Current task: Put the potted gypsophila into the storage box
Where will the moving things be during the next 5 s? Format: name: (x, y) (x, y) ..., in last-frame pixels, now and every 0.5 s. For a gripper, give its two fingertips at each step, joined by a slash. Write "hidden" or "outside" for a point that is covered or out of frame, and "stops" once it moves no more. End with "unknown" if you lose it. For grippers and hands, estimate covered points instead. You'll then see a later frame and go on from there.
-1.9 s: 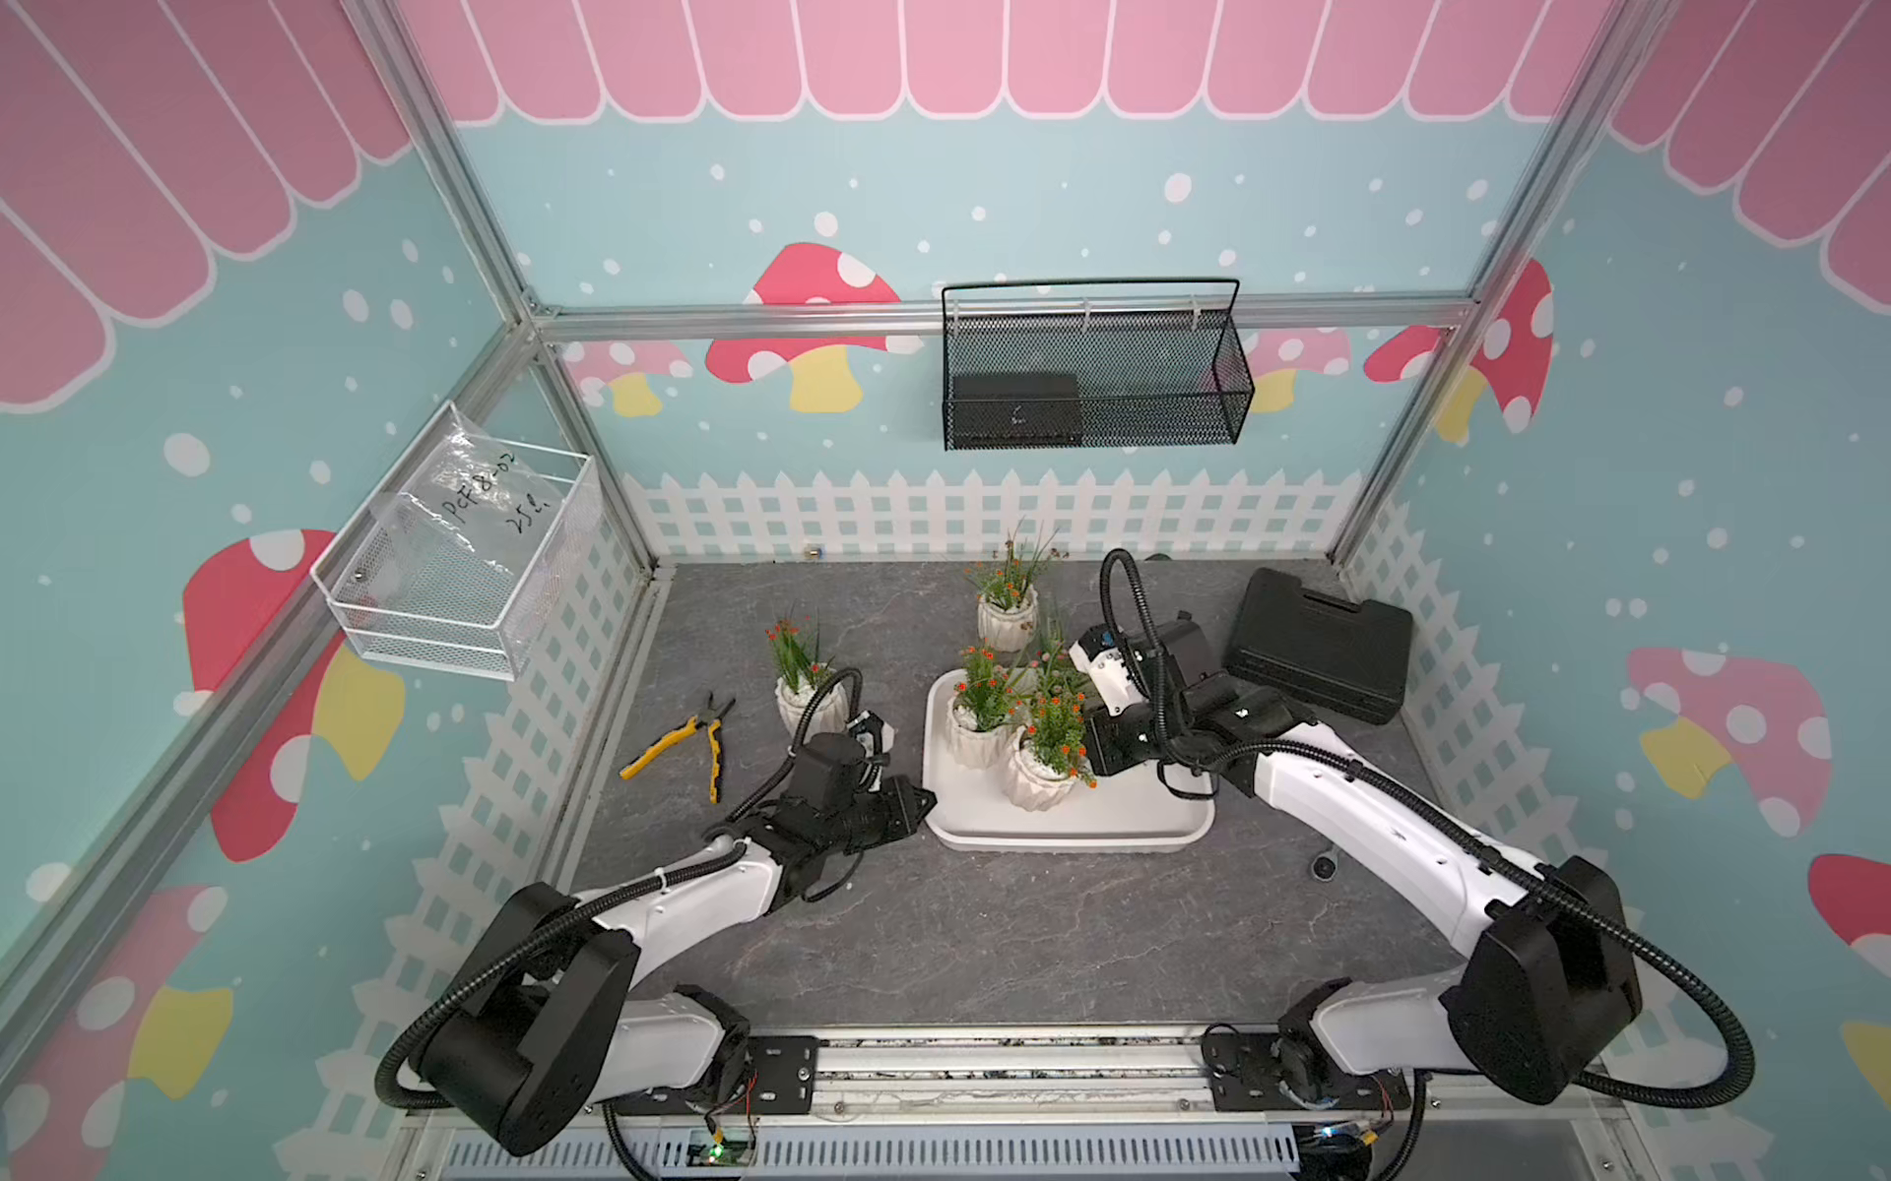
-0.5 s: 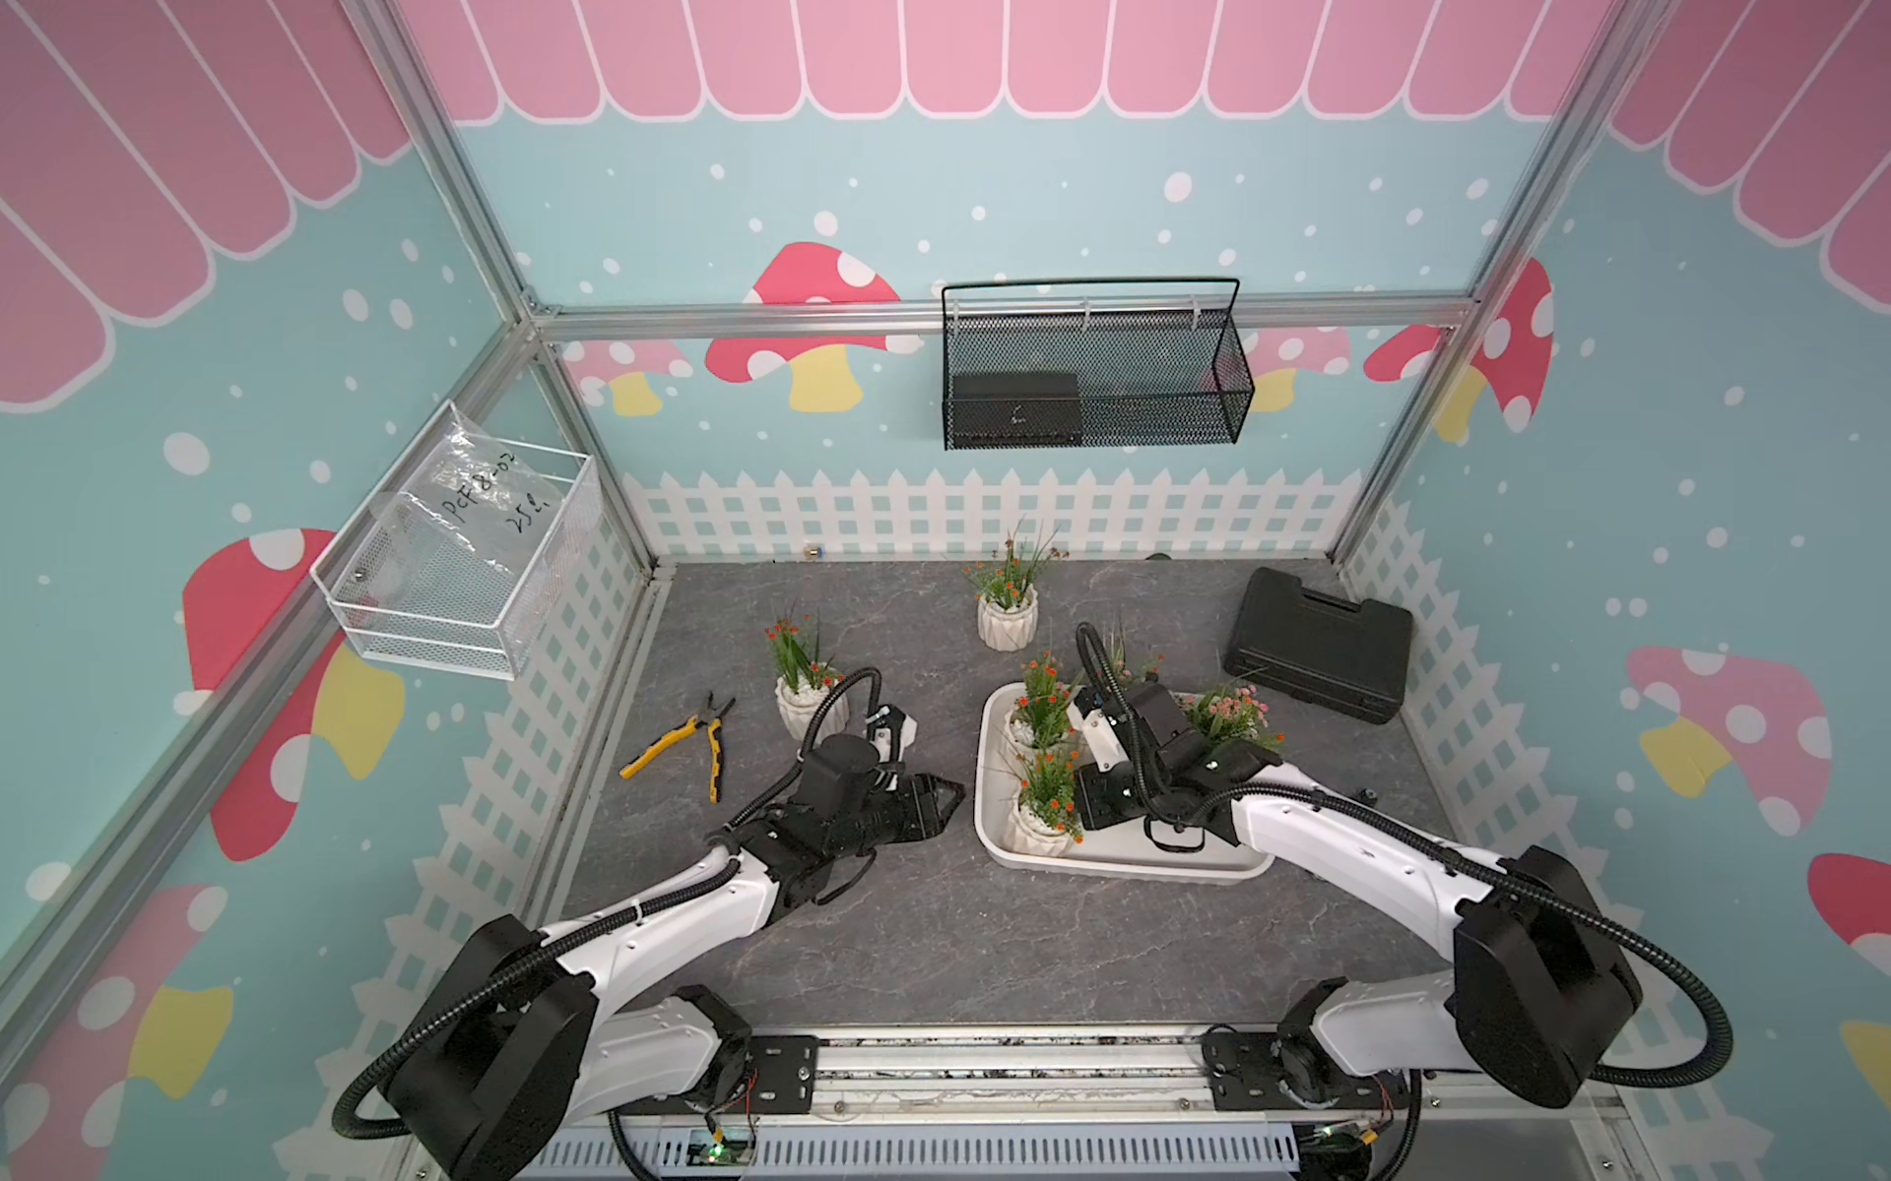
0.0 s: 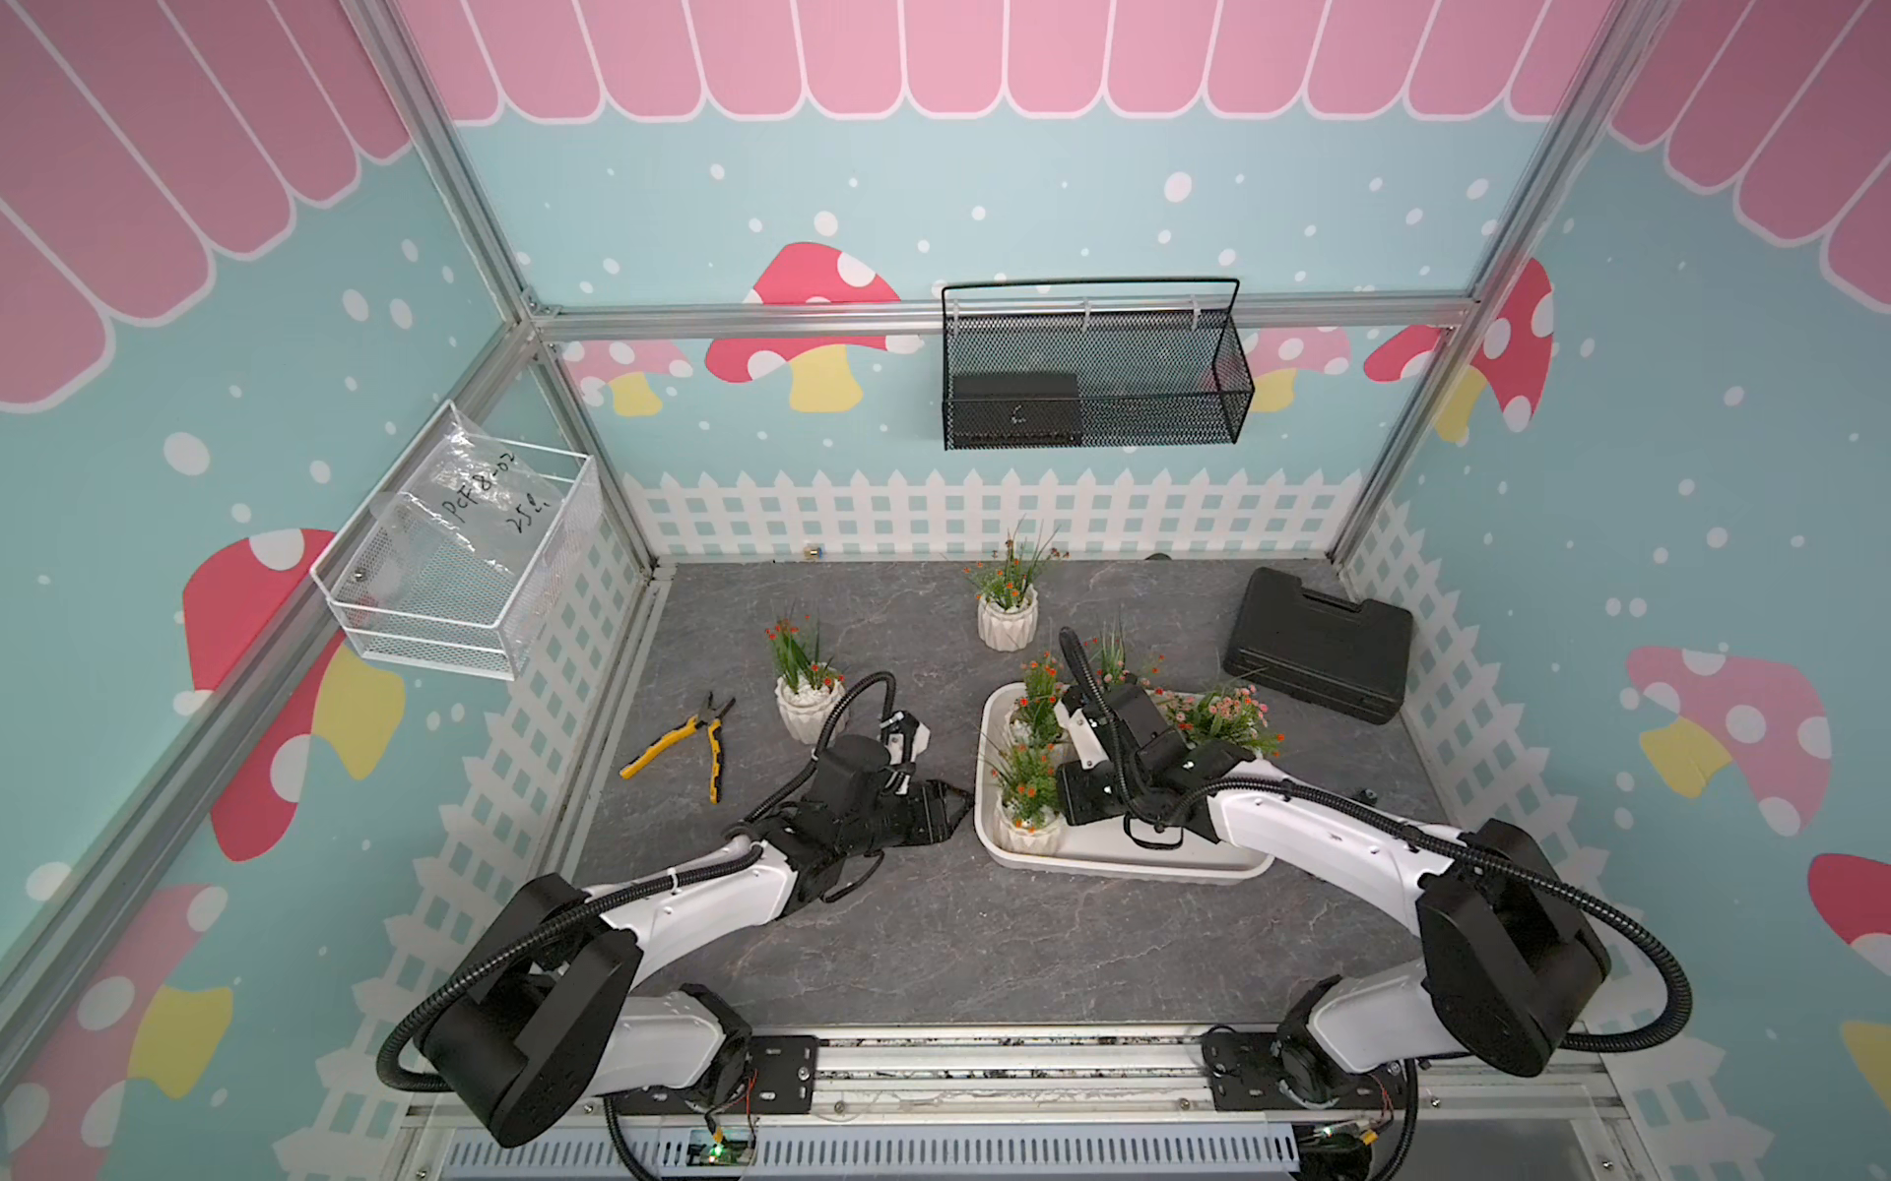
robot's left gripper: (947, 803)/(973, 801) (947, 796)/(973, 794) (954, 772)/(980, 772) (953, 774)/(980, 773) (954, 671)/(982, 665) (967, 621)/(991, 612) (963, 602)/(983, 593) (975, 599)/(991, 593) (978, 598)/(993, 595) (983, 598)/(988, 597) (974, 613)/(979, 613)
robot's right gripper: (1048, 795)/(1063, 791) (1082, 742)/(1120, 735) (1313, 681)/(1358, 700) (1269, 750)/(1297, 766) (1272, 713)/(1302, 730) (1232, 673)/(1260, 683) (1187, 664)/(1215, 665) stops

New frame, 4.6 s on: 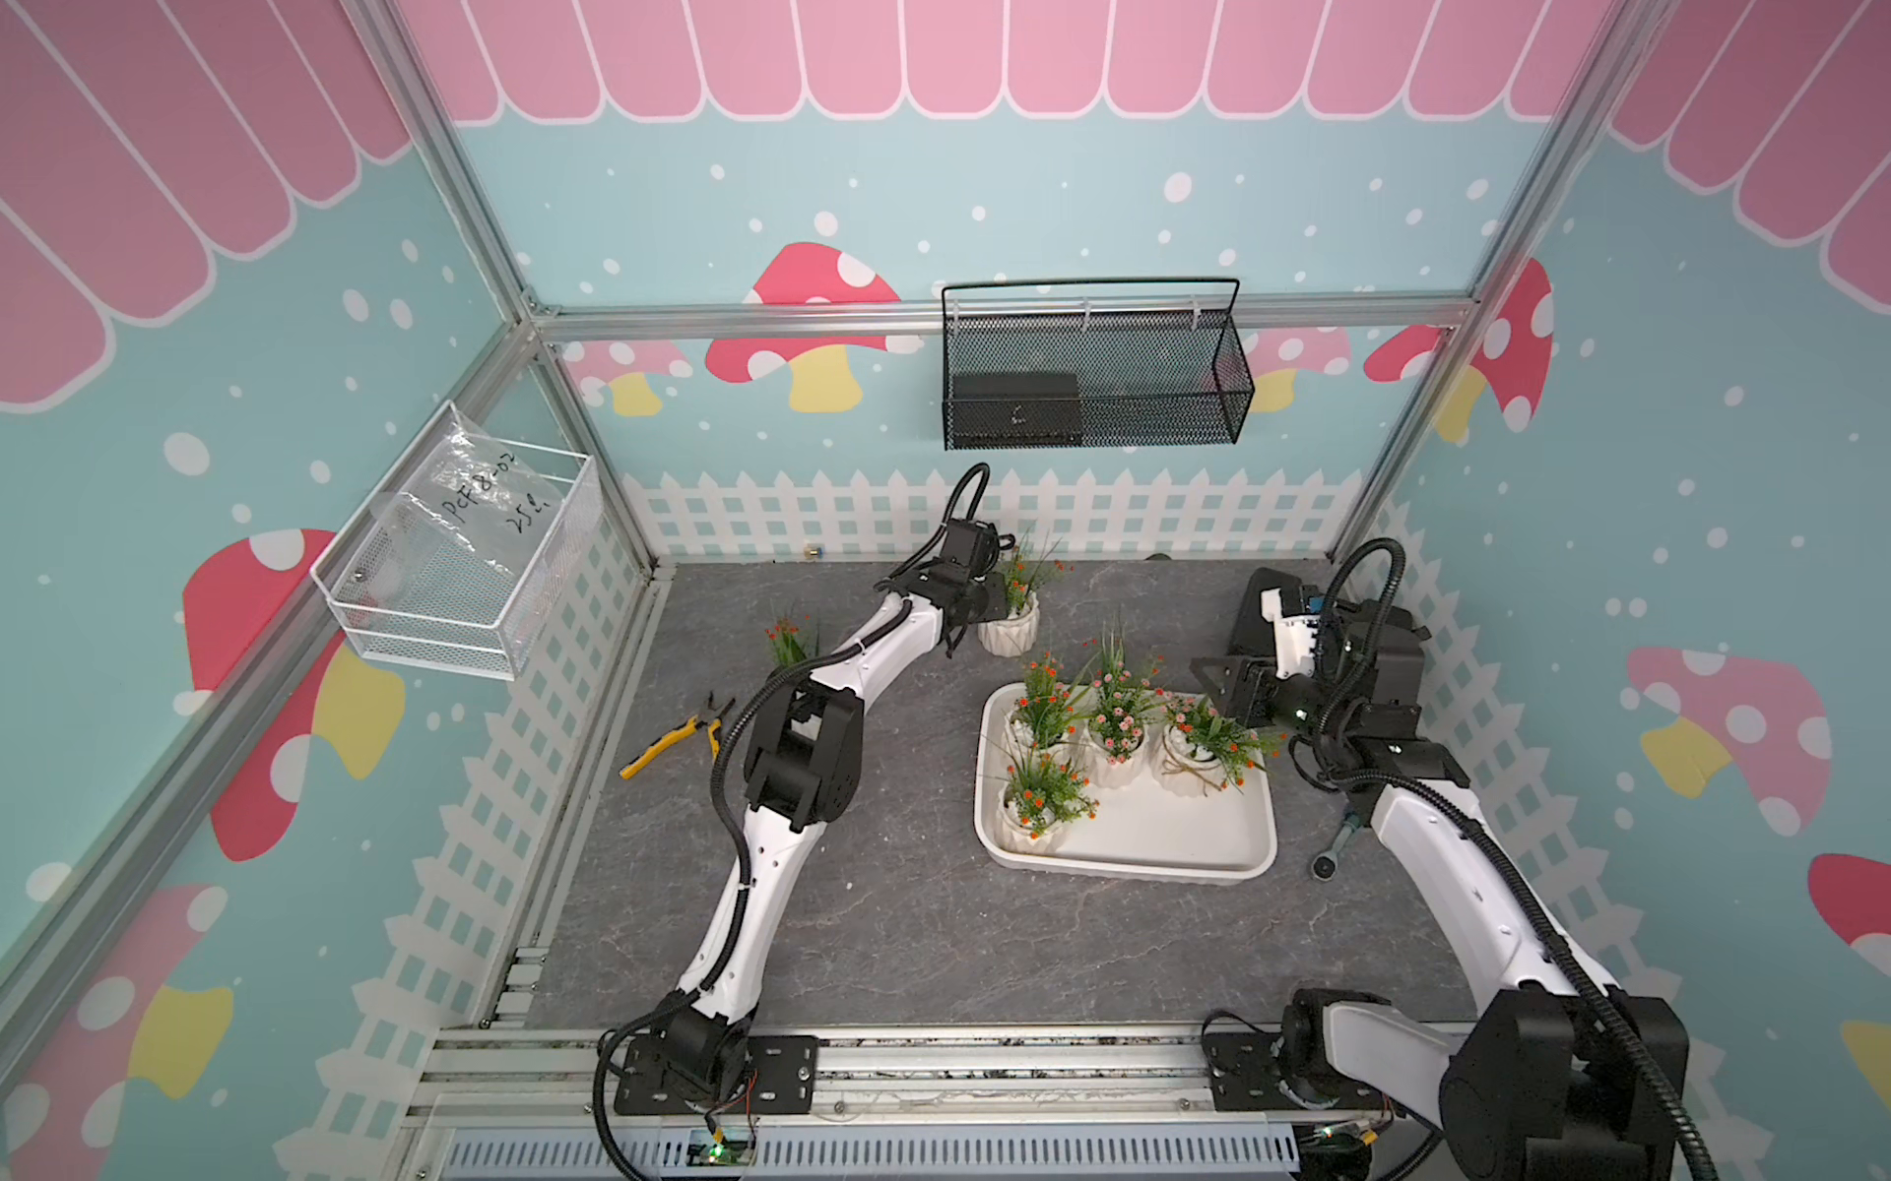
flowers in white pot: (1011, 611) (990, 647) (969, 683) (960, 696) (961, 693) (962, 687) (955, 684) (948, 680) (996, 704) (1079, 746) (1146, 782)
robot's left gripper: (983, 598)/(988, 597) (970, 621)/(975, 621) (940, 673)/(945, 673) (930, 685)/(946, 683) (934, 682)/(945, 681) (935, 680)/(940, 680) (923, 672)/(928, 672) (901, 663)/(906, 663) (959, 695)/(964, 697) (1072, 733)/(1077, 736) (1119, 747)/(1123, 750)
robot's right gripper: (1194, 663)/(1222, 661) (1197, 661)/(1226, 661) (1205, 671)/(1236, 671) (1205, 678)/(1236, 678) (1205, 678)/(1237, 678) (1203, 688)/(1234, 686) (1204, 686)/(1236, 684) (1197, 694)/(1231, 693) (1200, 708)/(1236, 708) (1247, 712)/(1280, 725) (1270, 709)/(1302, 724)

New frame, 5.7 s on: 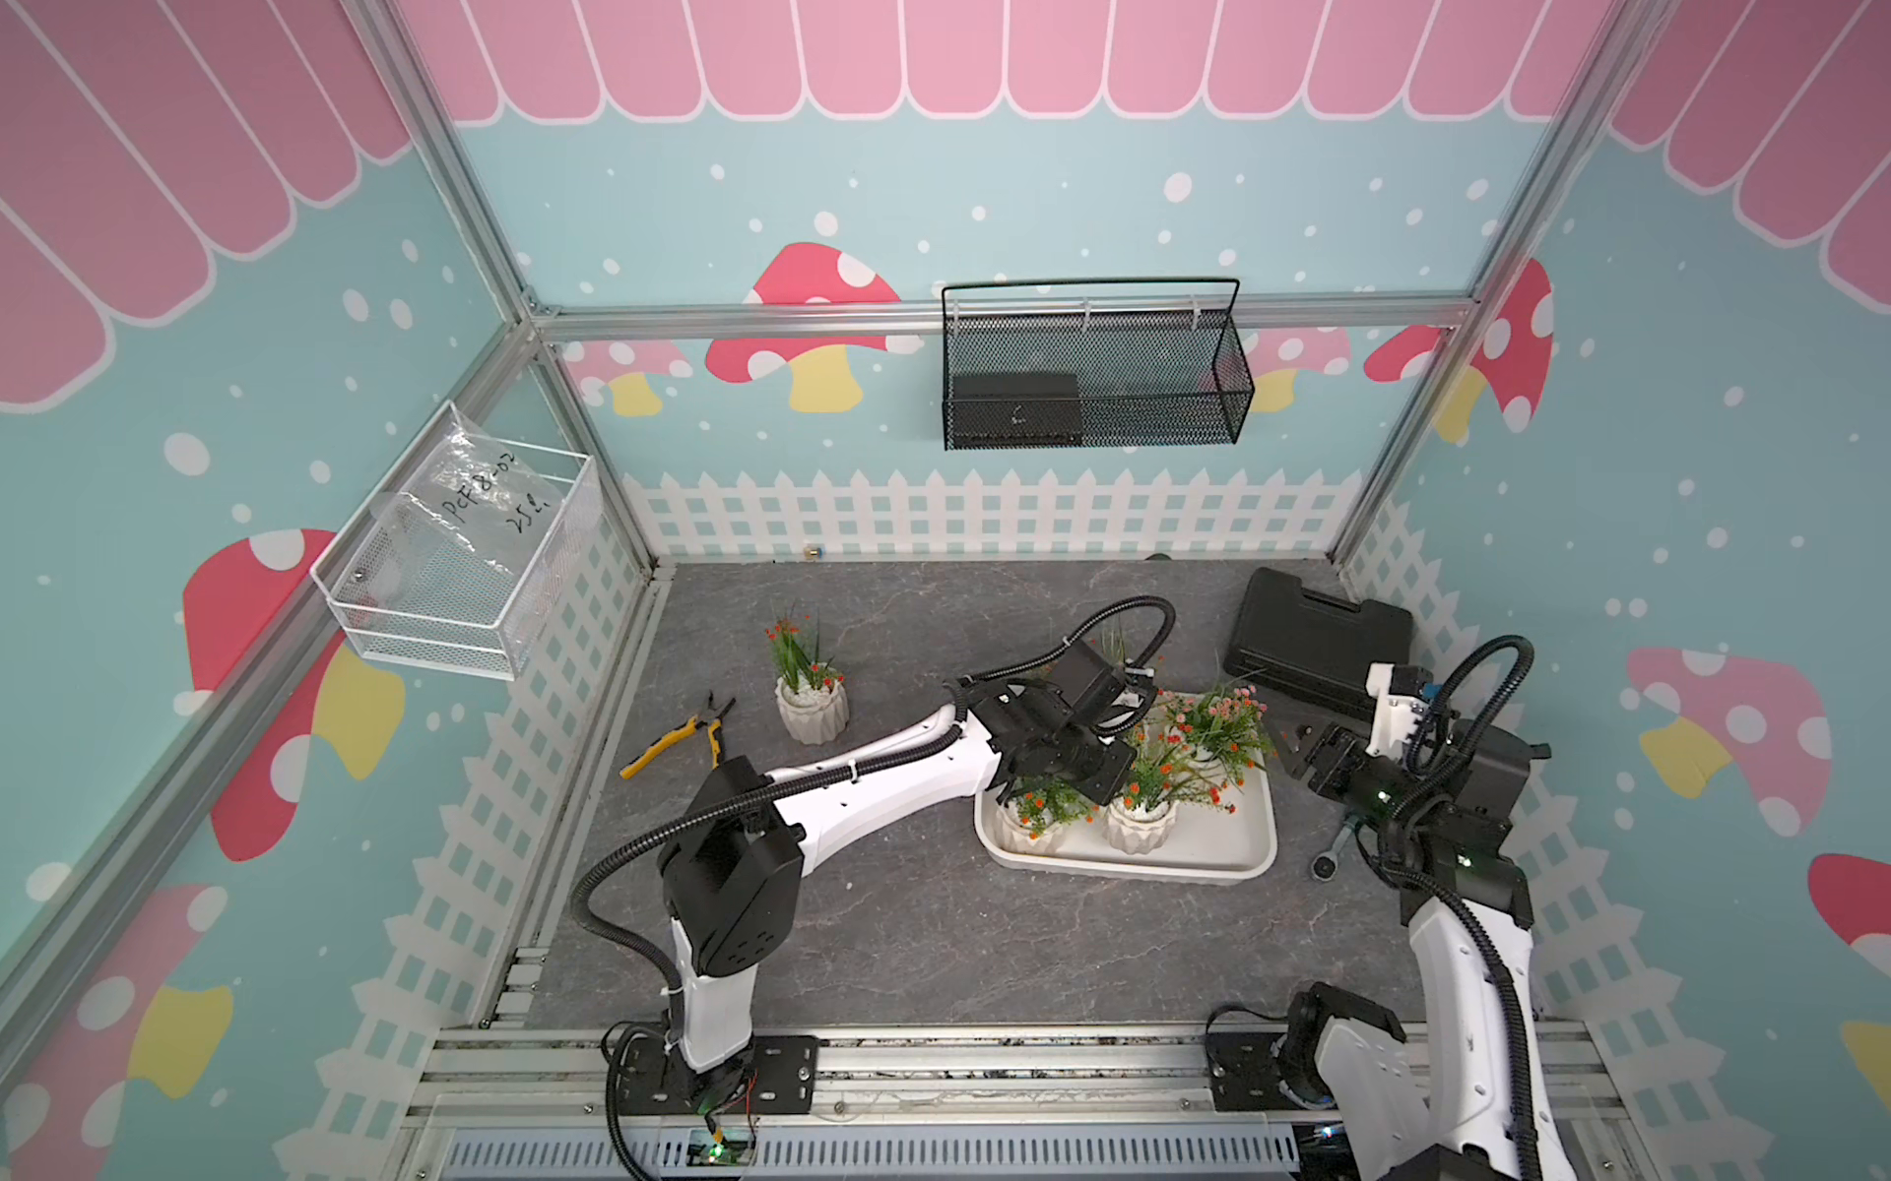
robot's left gripper: (1118, 767)/(1123, 770) (1111, 769)/(1116, 772) (1106, 771)/(1111, 774) (1096, 771)/(1108, 778) (1079, 741)/(1108, 759) (992, 698)/(1029, 711) (855, 722)/(895, 717) (749, 762)/(789, 745) (736, 777)/(775, 757) (723, 771)/(754, 748) (763, 719)/(787, 703)
robot's right gripper: (1267, 713)/(1299, 727) (1265, 717)/(1296, 730) (1264, 717)/(1295, 730) (1264, 717)/(1294, 730) (1264, 717)/(1294, 729) (1199, 713)/(1230, 711) (1147, 703)/(1179, 695) (1125, 696)/(1158, 688) stops

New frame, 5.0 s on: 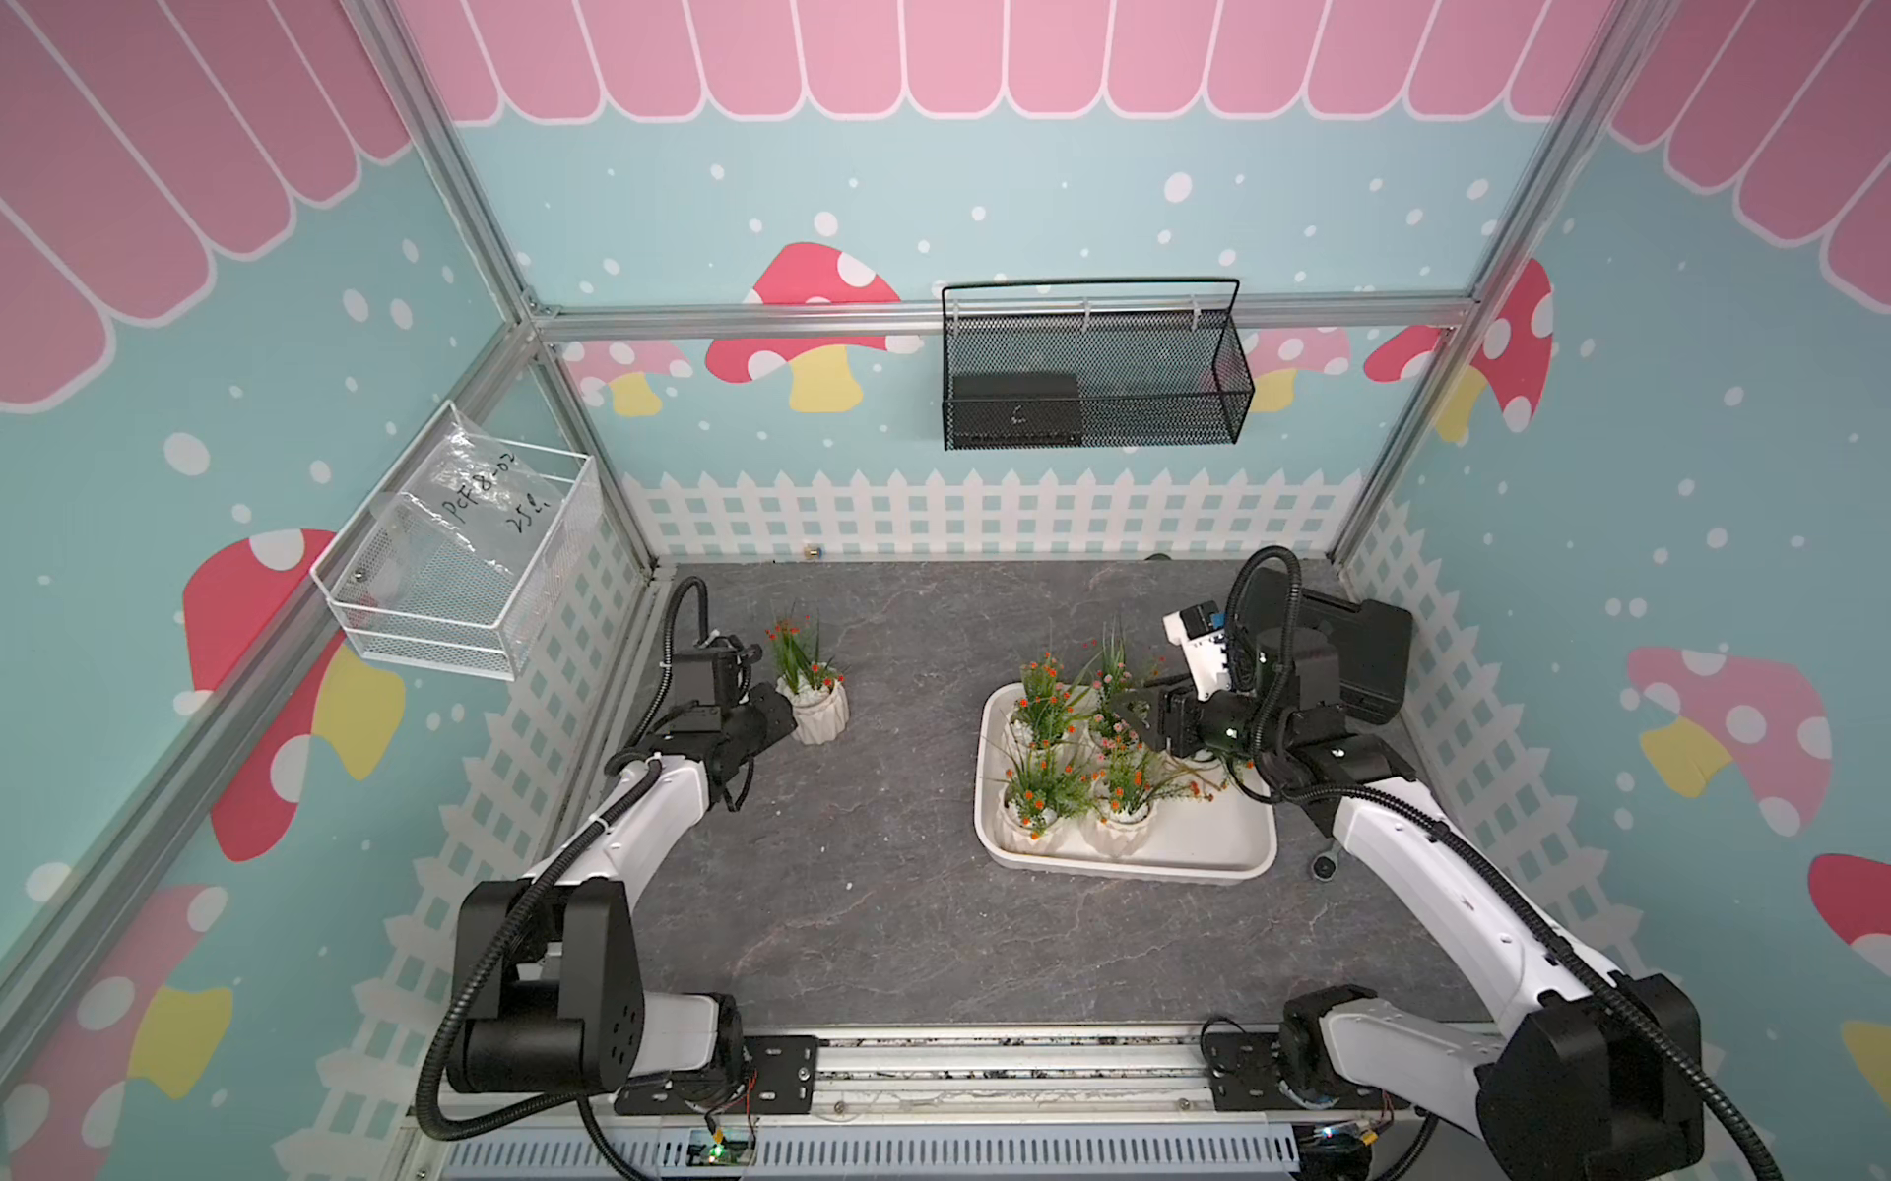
white storage tray: (1126, 782) (1126, 782) (1126, 782) (1126, 782) (1126, 782) (1126, 782) (1126, 782) (1126, 782) (1126, 782) (1097, 780) (1031, 775)
flowers in white pot: (1037, 806) (1037, 806) (1037, 806) (1037, 806) (1037, 806) (1037, 806) (1037, 806) (1037, 806) (1037, 806) (1011, 799) (945, 792)
flowers in white pot: (1040, 720) (1040, 720) (1040, 720) (1040, 720) (1040, 720) (1040, 720) (1040, 720) (1040, 720) (1040, 720) (1016, 716) (954, 710)
flowers in white pot: (1206, 744) (1206, 744) (1206, 744) (1206, 744) (1206, 744) (1206, 744) (1206, 744) (1206, 744) (1206, 744) (1179, 739) (1114, 736)
flowers in white pot: (1123, 806) (1123, 806) (1123, 806) (1123, 806) (1123, 806) (1123, 806) (1123, 806) (1123, 806) (1123, 806) (1099, 801) (1034, 795)
flowers in white pot: (810, 691) (810, 691) (813, 691) (823, 695) (834, 699) (867, 692) (898, 688) (901, 691) (914, 686) (928, 668) (983, 674)
robot's left gripper: (763, 719)/(787, 703) (773, 714)/(795, 700) (780, 704)/(799, 692) (789, 695)/(794, 692) (797, 701)/(803, 698) (833, 687)/(839, 685) (863, 685)/(870, 685) (868, 687)/(874, 687) (880, 681)/(886, 681) (890, 662)/(896, 662) (944, 660)/(951, 661)
robot's right gripper: (1113, 700)/(1145, 688) (1115, 698)/(1148, 684) (1120, 698)/(1154, 684) (1120, 699)/(1155, 684) (1124, 702)/(1161, 690) (1168, 710)/(1209, 709) (1298, 714)/(1338, 736) (1263, 762)/(1289, 782) (1250, 769)/(1272, 785) (1225, 773)/(1241, 782) (1145, 767)/(1162, 773)

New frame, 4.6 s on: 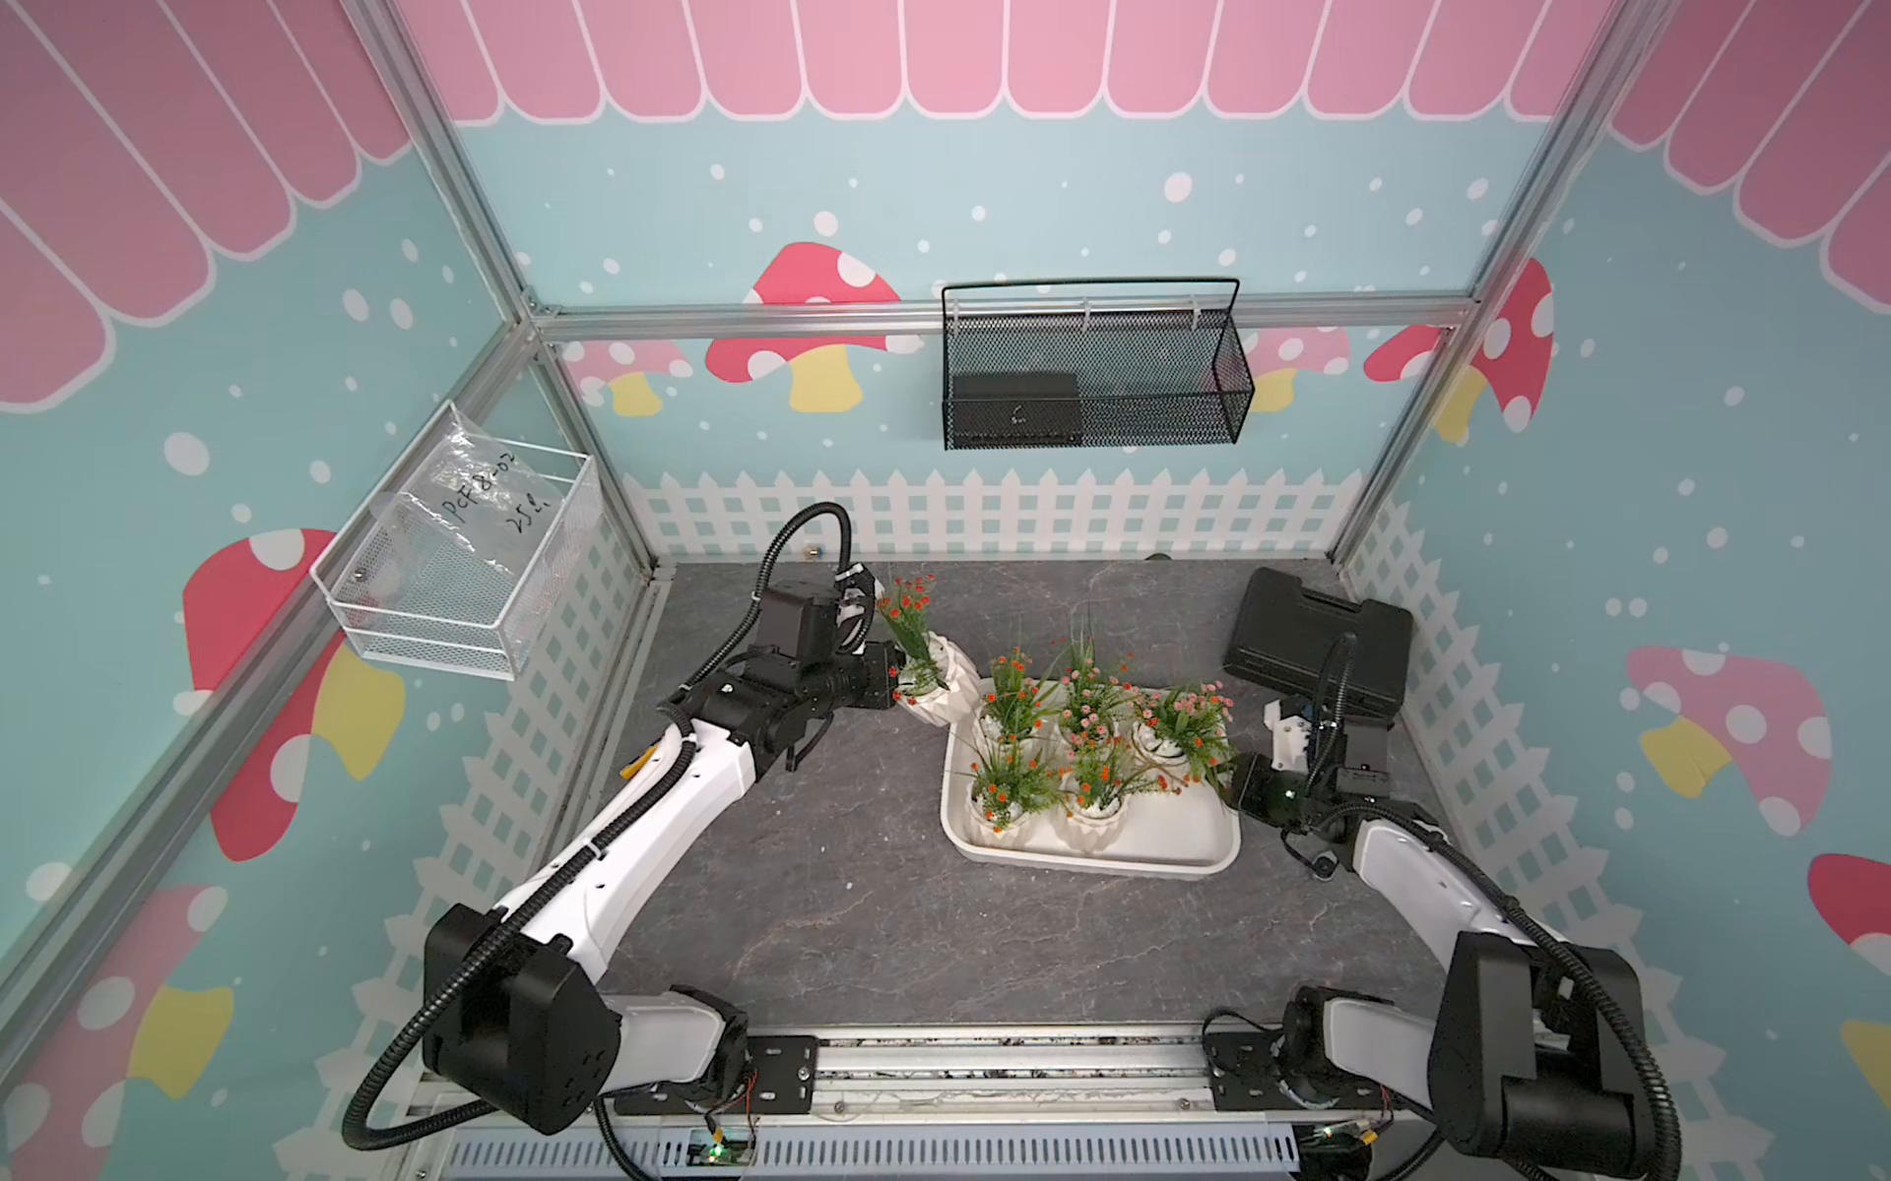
white storage tray: (1090, 779) (1016, 774) stops
flowers in white pot: (1004, 797) (931, 791) stops
flowers in white pot: (1011, 715) (940, 709) hidden hidden hidden (940, 709) (940, 709) (940, 709) (940, 709) (940, 709) hidden
flowers in white pot: (1084, 715) hidden hidden hidden hidden (1013, 706) stops
flowers in white pot: (1173, 738) (1099, 735) stops
flowers in white pot: (1093, 800) (1019, 794) stops
flowers in white pot: (931, 664) (996, 676) (1043, 714) (1090, 751) (1106, 773) (1115, 791) stops
robot's left gripper: (895, 659)/(901, 659) (959, 663)/(965, 665) (1040, 696)/(1046, 700) (1068, 726)/(1073, 731) (1094, 761)/(1099, 766) (1102, 769)/(1107, 774) (1090, 767)/(1095, 772) (1090, 764)/(1095, 769) (1083, 767)/(1096, 778) (1077, 744)/(1106, 768) (1052, 693)/(1086, 718)
robot's right gripper: (1207, 773)/(1223, 781) (1138, 764)/(1158, 770) (1205, 714)/(1236, 728) stops

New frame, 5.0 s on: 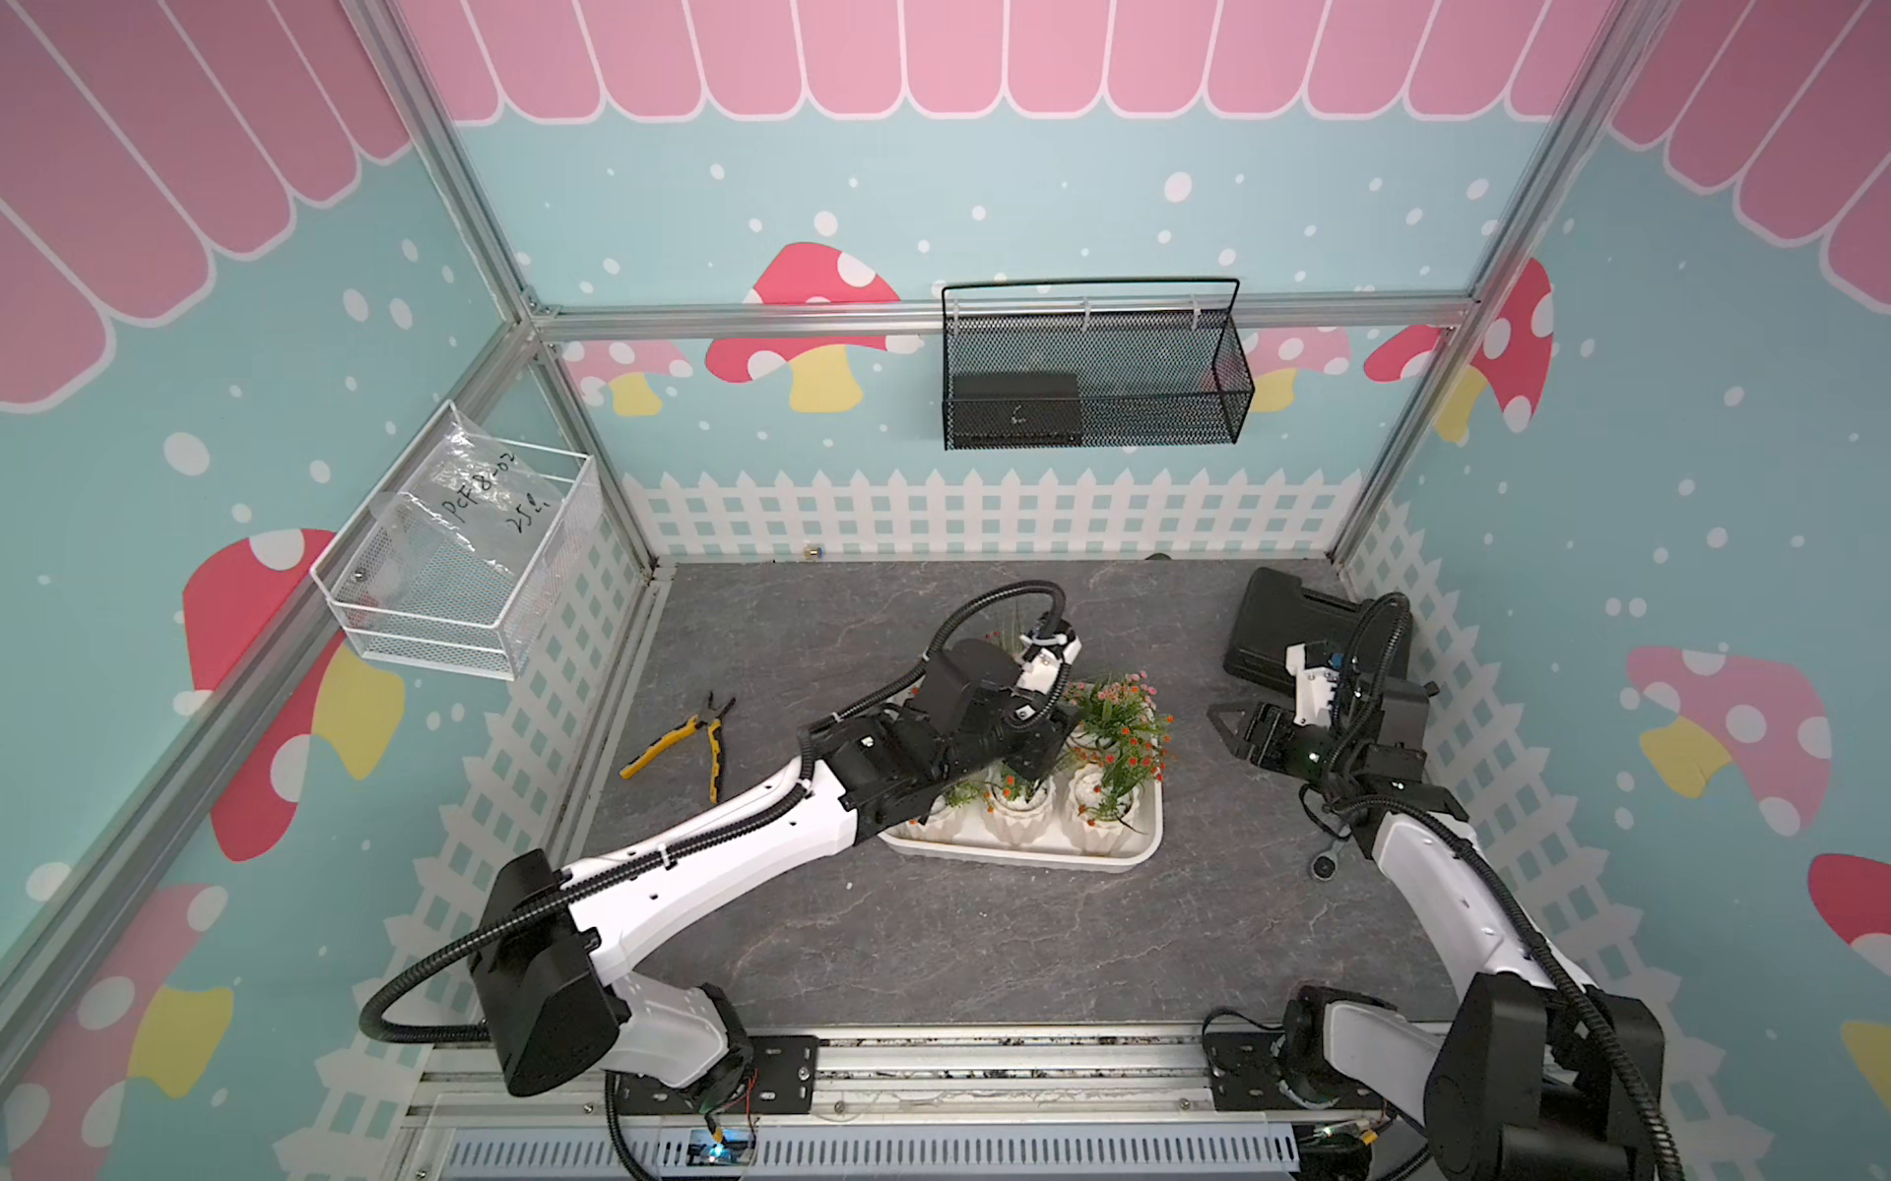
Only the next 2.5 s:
robot's left gripper: (1043, 688)/(1079, 713) (821, 641)/(883, 637) (675, 694)/(751, 666) (658, 751)/(729, 719) (682, 722)/(756, 701) (682, 723)/(757, 702)
robot's right gripper: (1211, 709)/(1246, 720) (1229, 679)/(1274, 691) (1259, 666)/(1316, 678) (1264, 696)/(1326, 709) (1222, 708)/(1287, 703) (1219, 711)/(1288, 705)

